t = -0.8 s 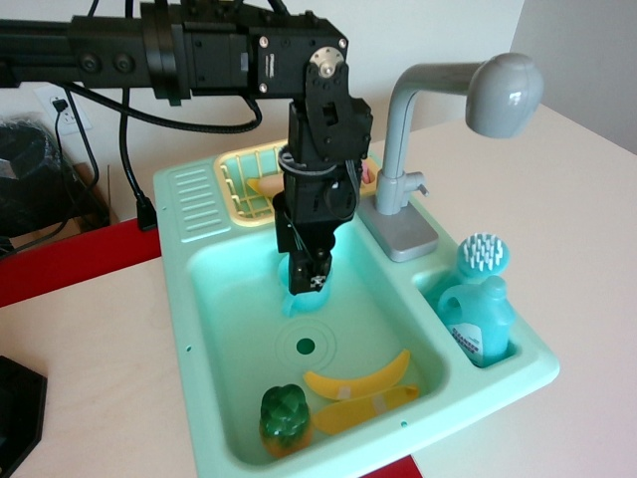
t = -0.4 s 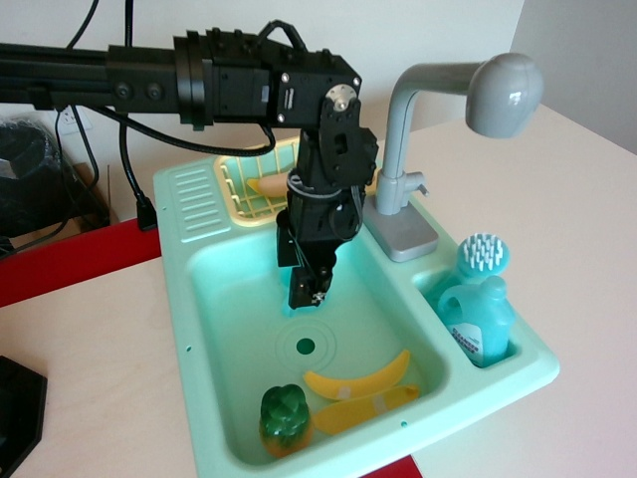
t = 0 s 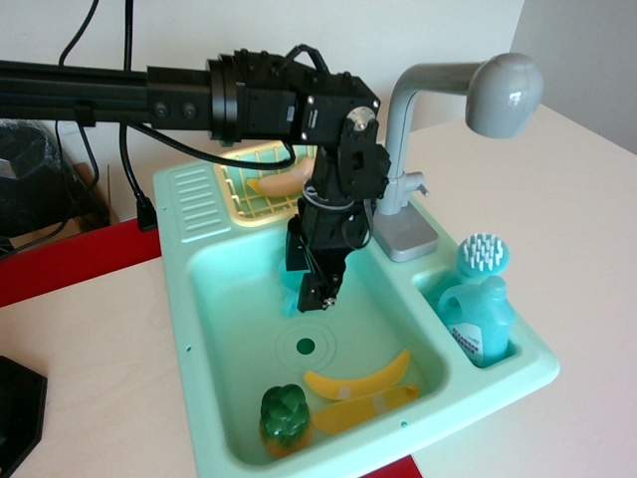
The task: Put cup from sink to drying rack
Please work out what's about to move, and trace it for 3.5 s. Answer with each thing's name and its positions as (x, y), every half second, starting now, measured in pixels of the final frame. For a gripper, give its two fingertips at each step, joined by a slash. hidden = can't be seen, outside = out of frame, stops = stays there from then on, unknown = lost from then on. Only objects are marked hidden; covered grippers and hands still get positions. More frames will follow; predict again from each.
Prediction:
blue plastic cup: (304, 282) (302, 284) (302, 266) (302, 217) (302, 167) (282, 150) (285, 170) (287, 189)
black robot gripper: (310, 311)/(296, 270) (308, 322)/(298, 285) (308, 308)/(300, 275) (312, 255)/(304, 226) (316, 202)/(308, 178) (295, 178)/(289, 158) (296, 192)/(289, 173) (296, 206)/(290, 188)

